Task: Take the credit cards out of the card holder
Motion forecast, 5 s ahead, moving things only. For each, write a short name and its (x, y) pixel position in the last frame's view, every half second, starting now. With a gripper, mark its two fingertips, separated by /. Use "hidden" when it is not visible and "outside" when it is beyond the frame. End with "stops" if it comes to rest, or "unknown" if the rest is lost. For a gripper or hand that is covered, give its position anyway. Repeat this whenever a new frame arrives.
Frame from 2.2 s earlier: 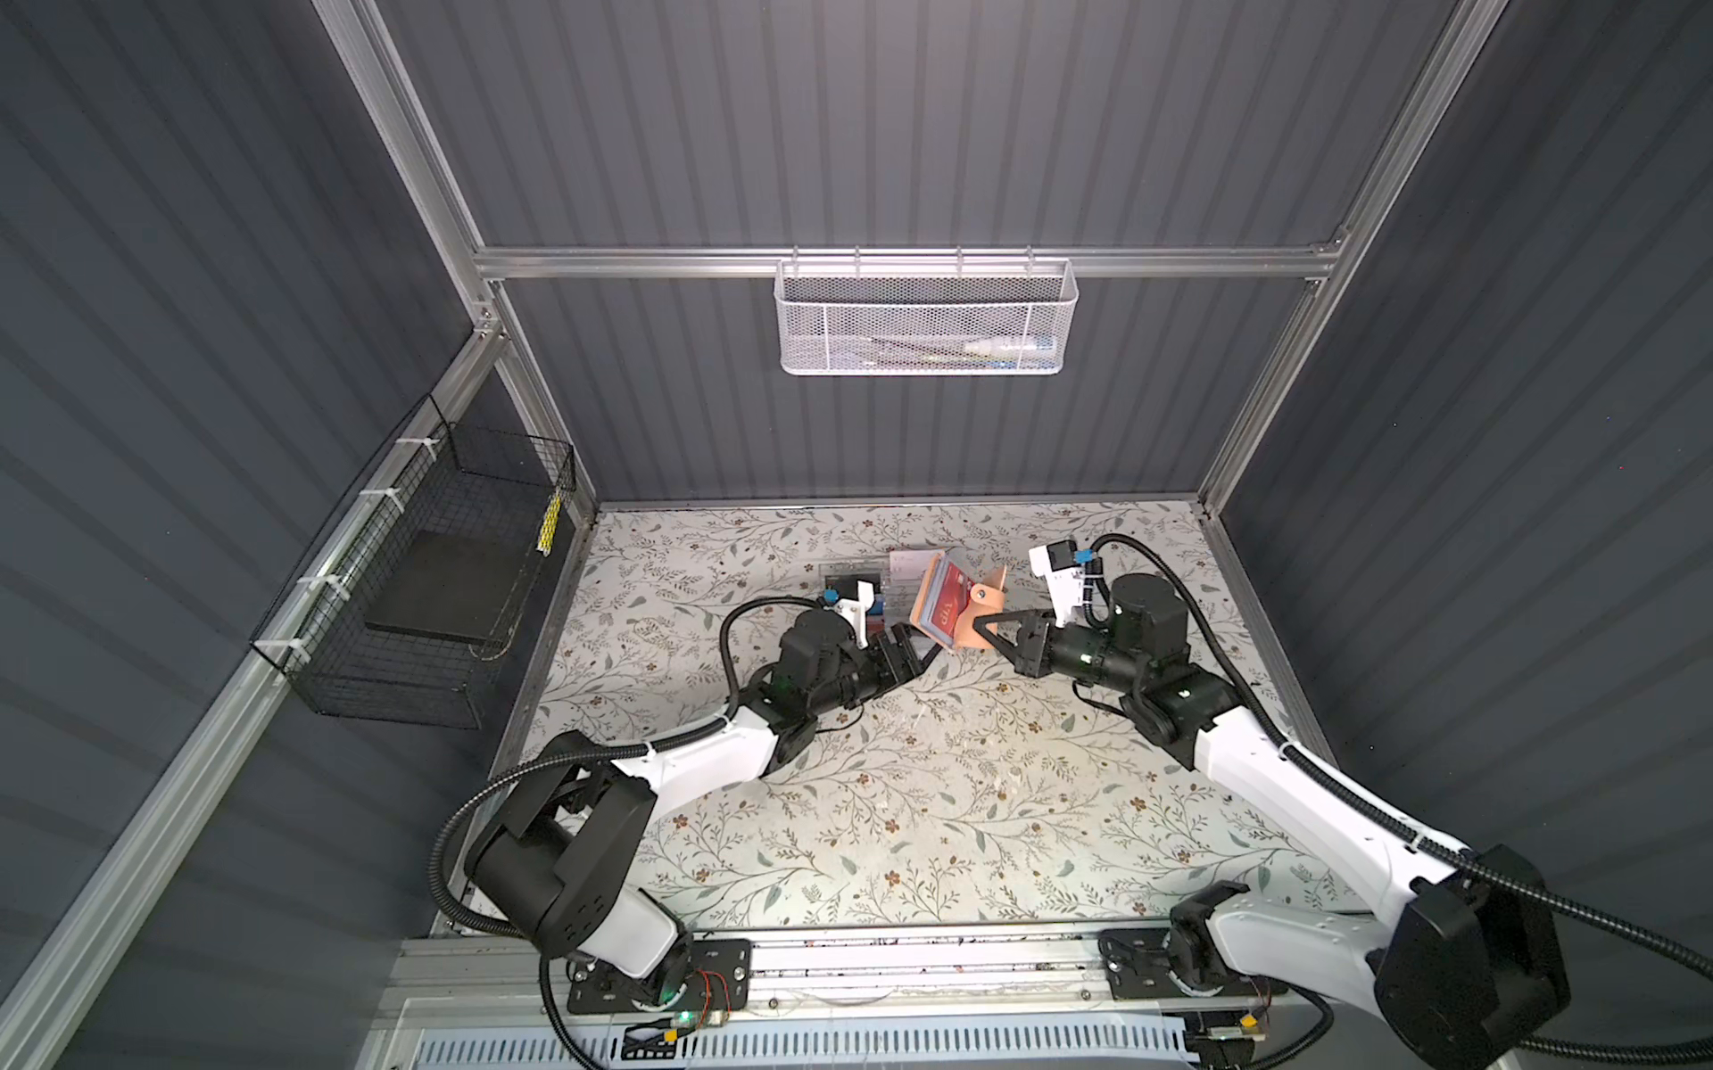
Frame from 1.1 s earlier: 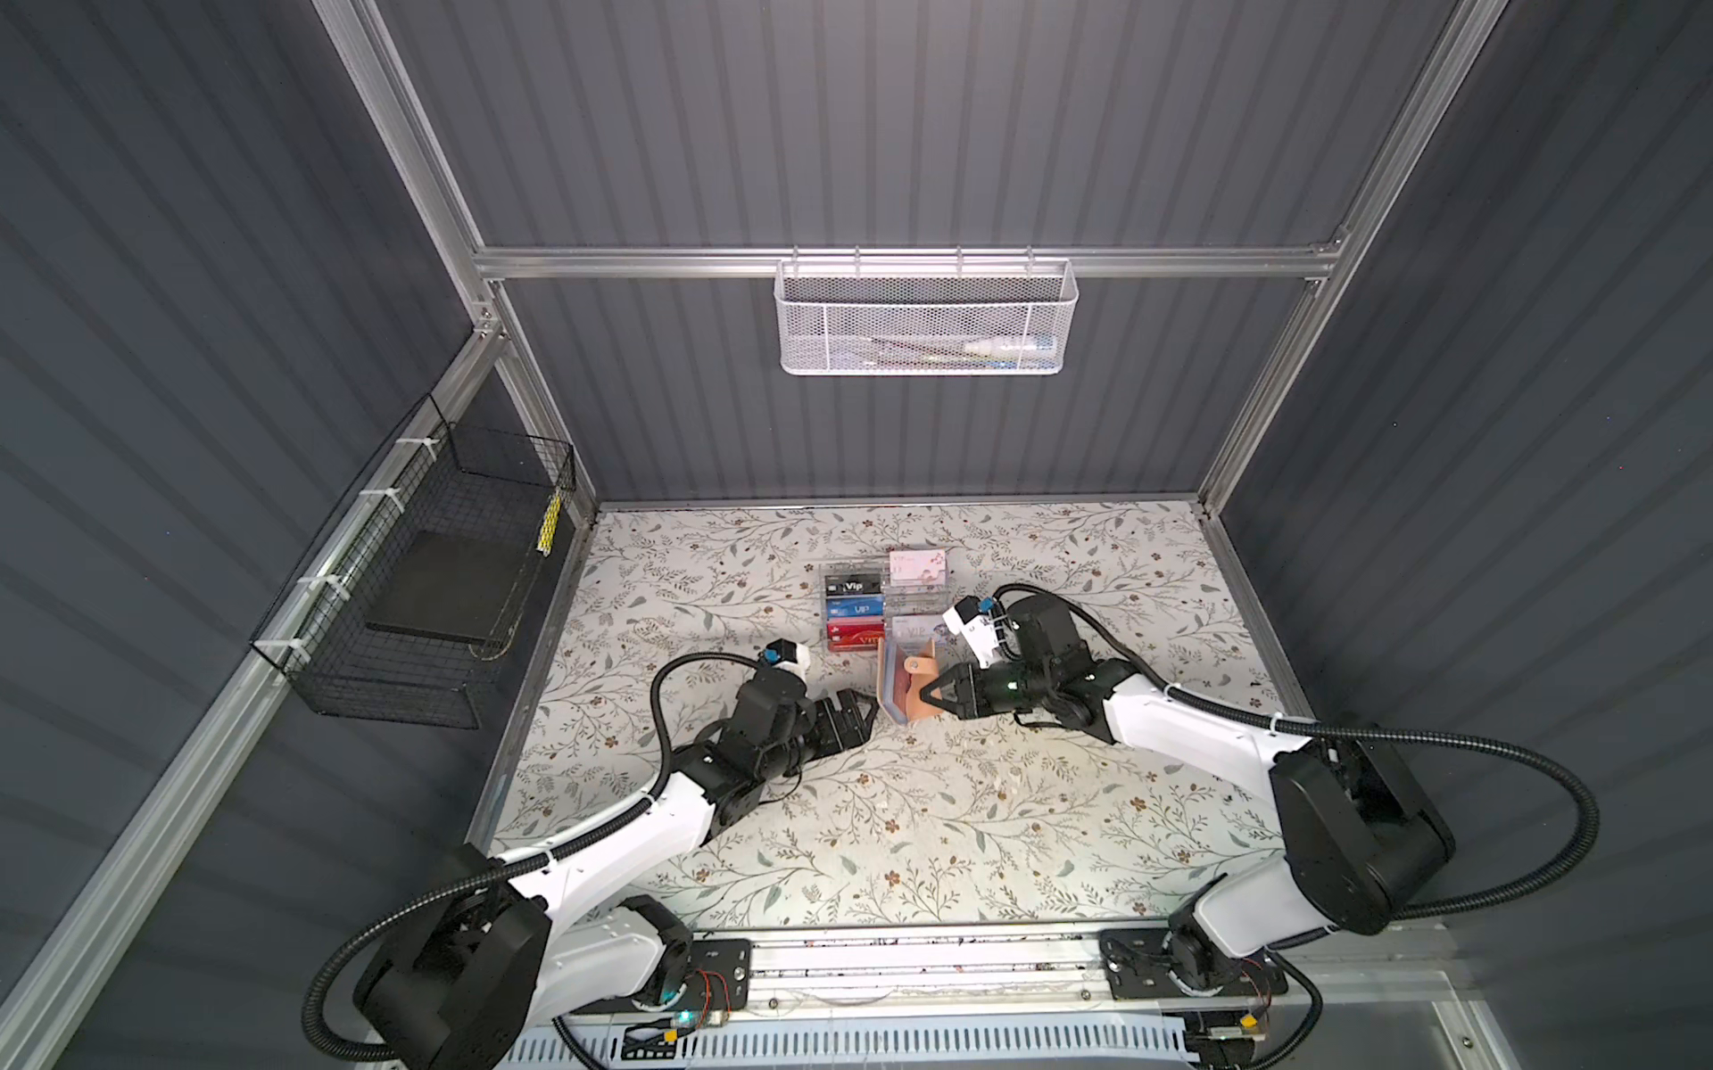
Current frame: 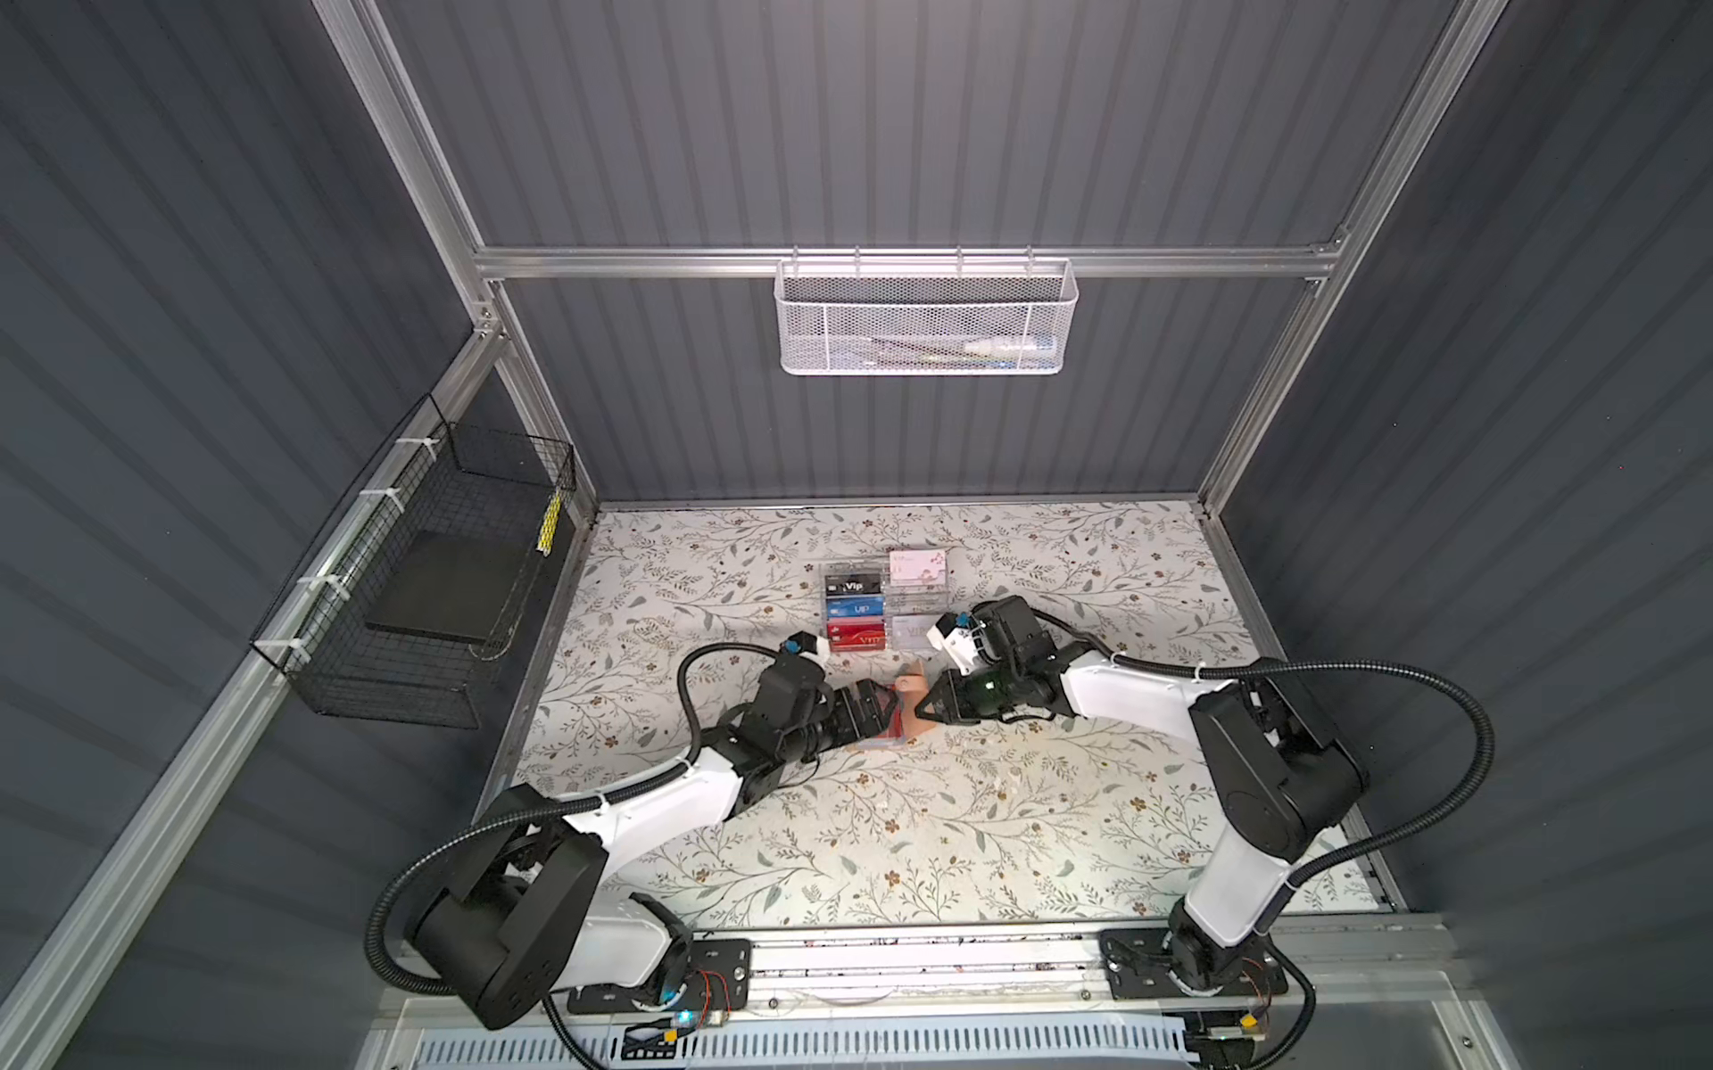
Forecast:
robot's left gripper: (845, 716)/(896, 698) (878, 697)/(923, 673) (883, 698)/(924, 671) (881, 696)/(917, 666) (877, 691)/(907, 657) (868, 689)/(893, 653) (866, 689)/(889, 653) (860, 689)/(881, 653) stops
robot's right gripper: (917, 712)/(920, 712) (929, 711)/(940, 712) (928, 707)/(959, 709) (927, 686)/(975, 685) (912, 696)/(948, 692) (889, 716)/(925, 718) (894, 702)/(926, 713) (890, 703)/(910, 714) (888, 701)/(902, 711) stops

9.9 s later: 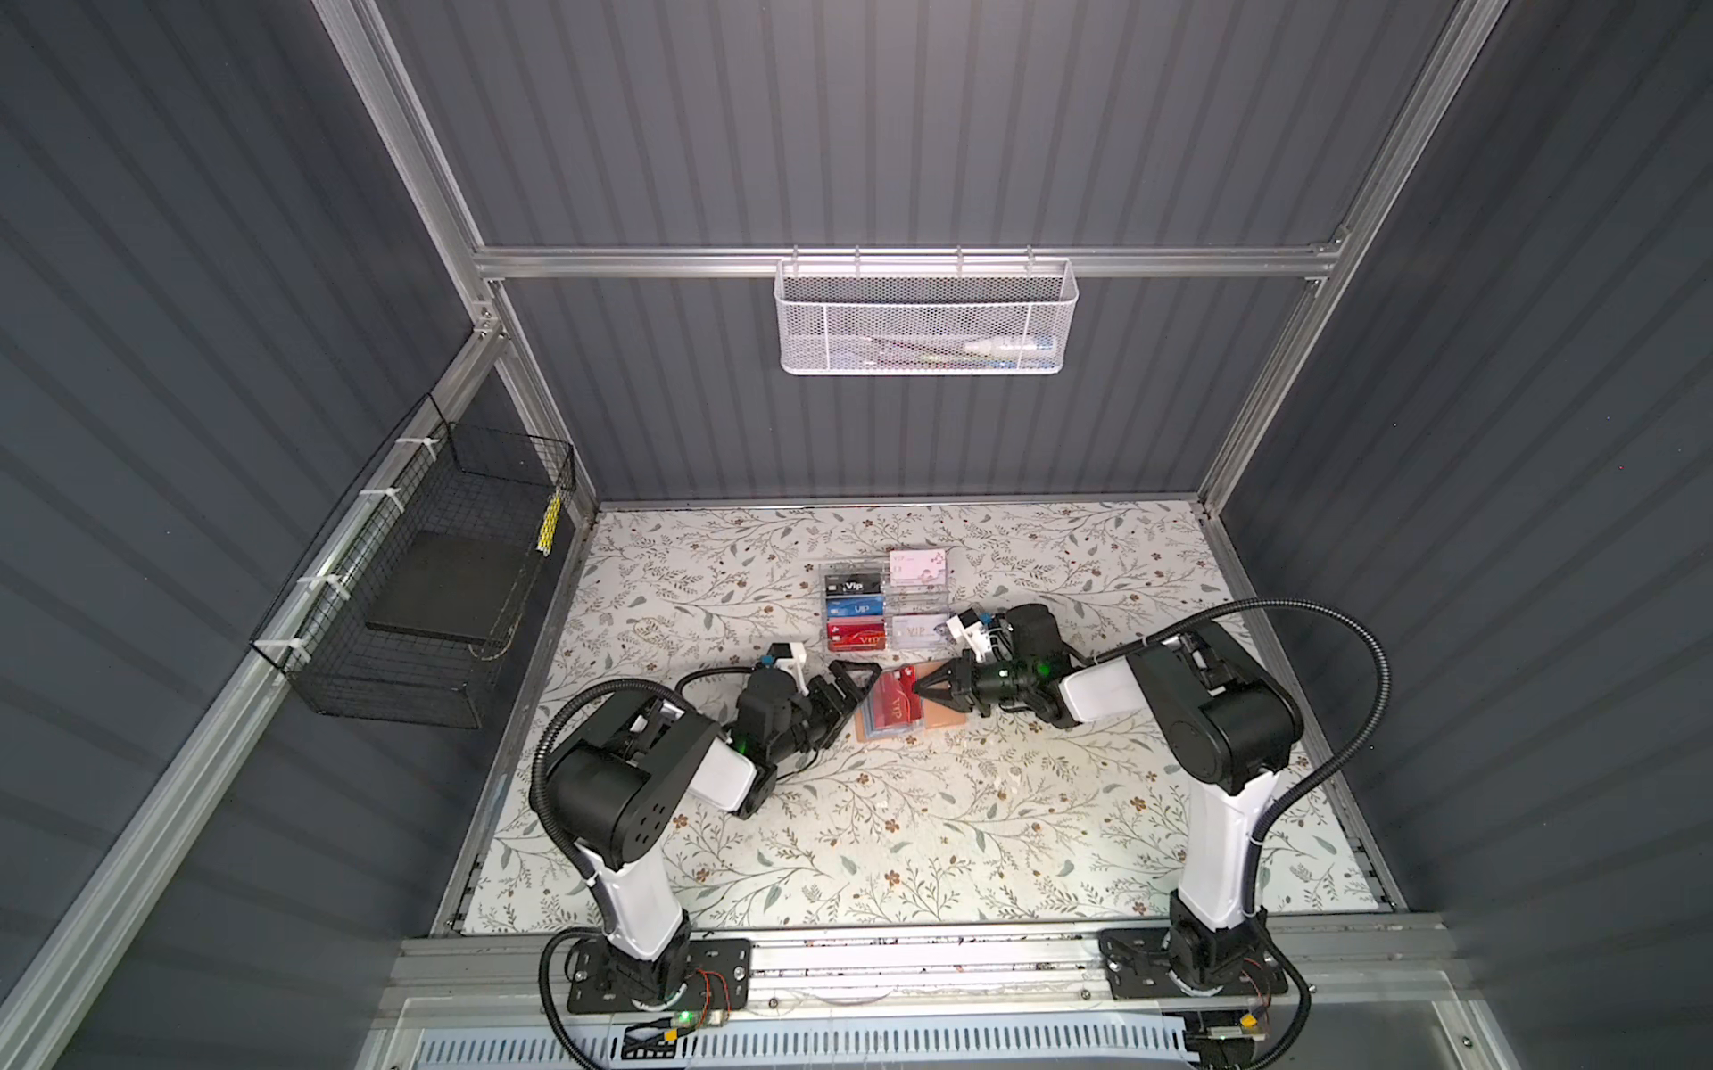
red credit card: (899, 695) (902, 695) (902, 697) (900, 698) (903, 698) (915, 694) (943, 653) (957, 602) (942, 583) (918, 582) (881, 602)
robot's left gripper: (855, 705)/(880, 671) (856, 705)/(880, 670) (856, 705)/(881, 670) (856, 704)/(881, 670) (856, 704)/(881, 670) (856, 705)/(881, 671) (849, 709)/(882, 675) (825, 668)/(873, 644) (811, 675)/(868, 664) (808, 676)/(866, 665) (795, 685)/(851, 669)
robot's right gripper: (913, 689)/(915, 690) (916, 690)/(917, 692) (912, 692)/(915, 695) (907, 693)/(912, 698) (909, 696)/(910, 698) (923, 688)/(924, 688) (951, 650)/(953, 650) (974, 593)/(976, 591) (943, 587)/(944, 584) (929, 581)/(929, 578) (880, 604)/(880, 601)

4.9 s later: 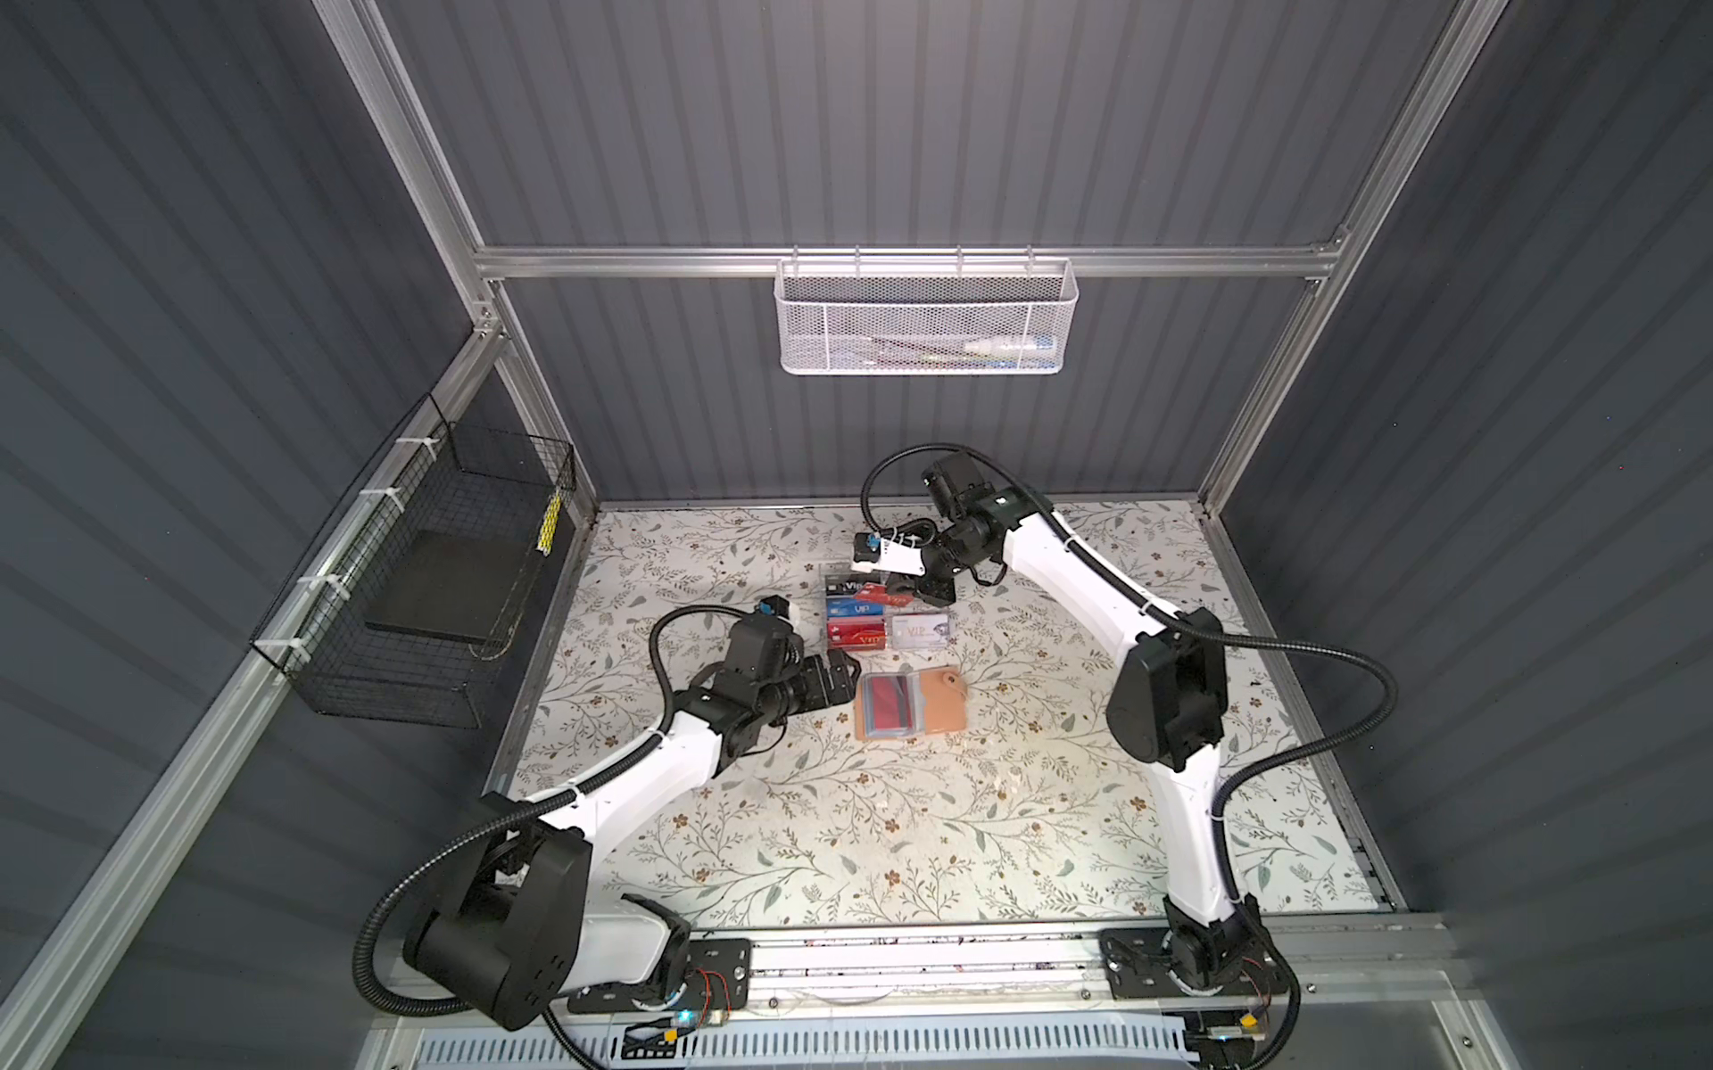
red credit card: (886, 597) (859, 626) stops
robot's left gripper: (801, 680)/(857, 667) (771, 708)/(823, 685) (769, 706)/(819, 683) (769, 709)/(819, 685) (768, 708)/(818, 684) (769, 709)/(819, 685) (769, 709)/(819, 685) (769, 709)/(819, 685) (769, 708)/(818, 684) (767, 708)/(817, 685) (791, 707)/(846, 694)
robot's right gripper: (888, 592)/(888, 589) (862, 618)/(861, 615) (861, 621)/(861, 618) (865, 615)/(865, 612) (859, 626)/(859, 623) (862, 619)/(861, 616) (860, 621)/(859, 618) (860, 625)/(859, 613) (859, 621)/(859, 607) (865, 633)/(879, 569) (891, 611)/(932, 564)

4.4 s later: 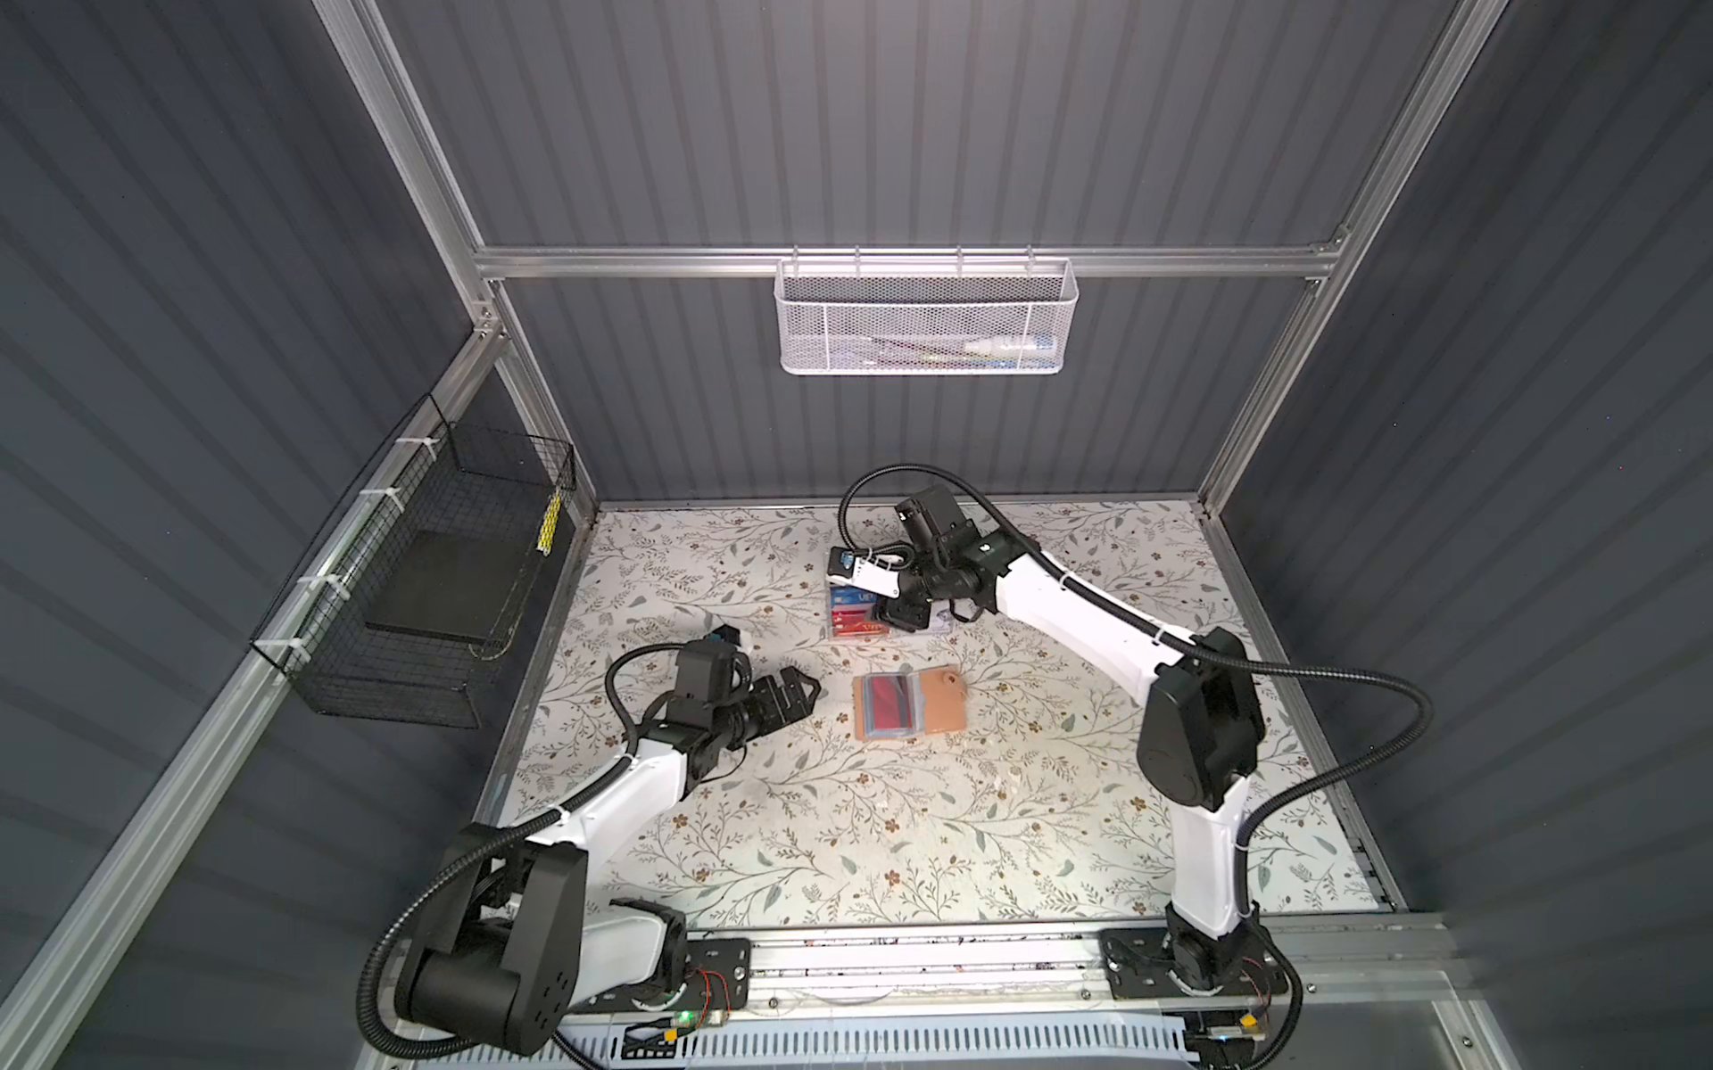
robot's left gripper: (767, 709)/(817, 686) (788, 709)/(843, 695) (802, 705)/(857, 693) (828, 704)/(876, 684) (848, 710)/(889, 683) (862, 692)/(898, 663) (874, 698)/(909, 667) stops
robot's right gripper: (865, 619)/(872, 578) (882, 621)/(921, 566) (908, 645)/(955, 624) (901, 671)/(943, 670) (901, 683)/(938, 698) stops

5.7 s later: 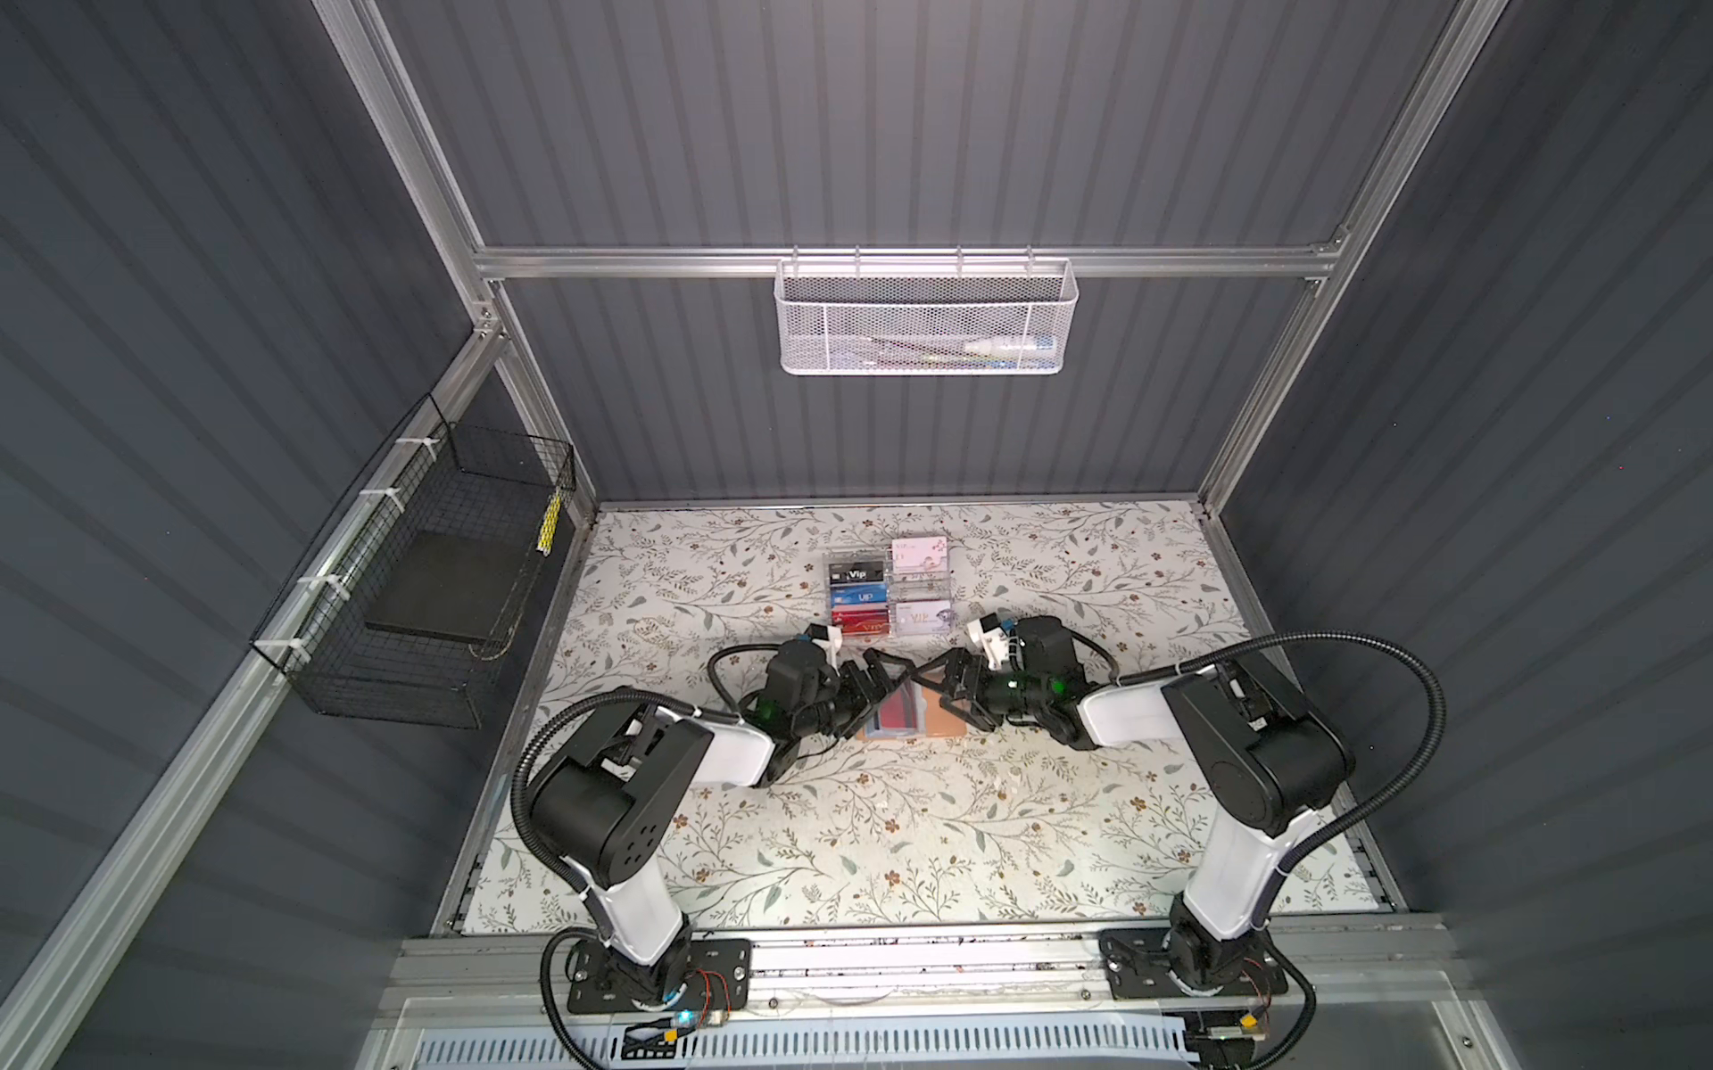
robot's left gripper: (883, 700)/(914, 667) (890, 702)/(921, 668) (904, 689)/(934, 657) (915, 693)/(948, 662) (925, 693)/(959, 662) (930, 687)/(964, 656) (905, 692)/(936, 659) (893, 690)/(921, 656) (885, 691)/(910, 656) stops
robot's right gripper: (913, 676)/(941, 703) (921, 674)/(947, 702) (930, 670)/(953, 702) (952, 666)/(973, 702) (978, 656)/(994, 696) (987, 648)/(1003, 688) (959, 656)/(977, 690) (926, 671)/(947, 703) (910, 675)/(930, 704) stops

